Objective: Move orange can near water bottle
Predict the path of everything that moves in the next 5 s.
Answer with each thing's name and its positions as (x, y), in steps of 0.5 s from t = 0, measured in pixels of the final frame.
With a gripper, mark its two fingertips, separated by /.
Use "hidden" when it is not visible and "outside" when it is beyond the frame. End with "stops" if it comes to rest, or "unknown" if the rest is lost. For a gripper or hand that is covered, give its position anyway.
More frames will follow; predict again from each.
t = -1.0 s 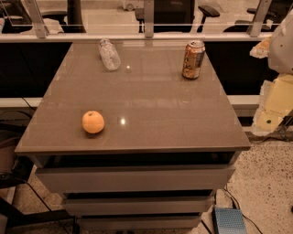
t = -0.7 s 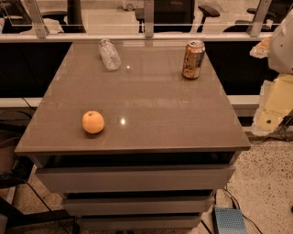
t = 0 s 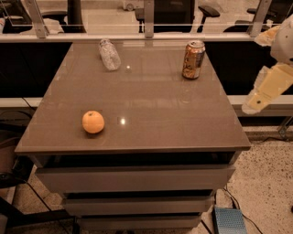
orange can: (194, 60) (194, 60) (194, 60) (194, 60) (194, 60) (194, 60) (194, 60) (193, 59) (192, 56) (186, 48) (185, 40)
robot gripper with yellow fingers: (247, 110)/(256, 41) (236, 94)/(254, 34) (225, 88)/(247, 41) (222, 88)/(245, 42) (215, 89)/(239, 46) (201, 82)/(227, 48) (190, 76)/(215, 49) (183, 69)/(198, 51) (182, 62)/(190, 52) (176, 54)/(185, 44) (175, 47)/(184, 37)

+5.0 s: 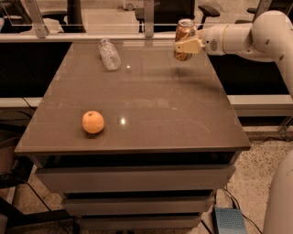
orange can: (185, 40) (179, 41) (163, 40) (149, 41) (142, 44) (137, 47) (134, 48) stops
robot gripper with yellow fingers: (175, 47)/(184, 37) (170, 48)/(178, 38) (153, 46)/(162, 37) (140, 47)/(148, 38) (134, 50)/(141, 41) (128, 52)/(136, 43) (125, 53)/(133, 44) (125, 54)/(133, 44) (125, 54)/(133, 44) (123, 58)/(142, 39) (137, 60)/(161, 37)

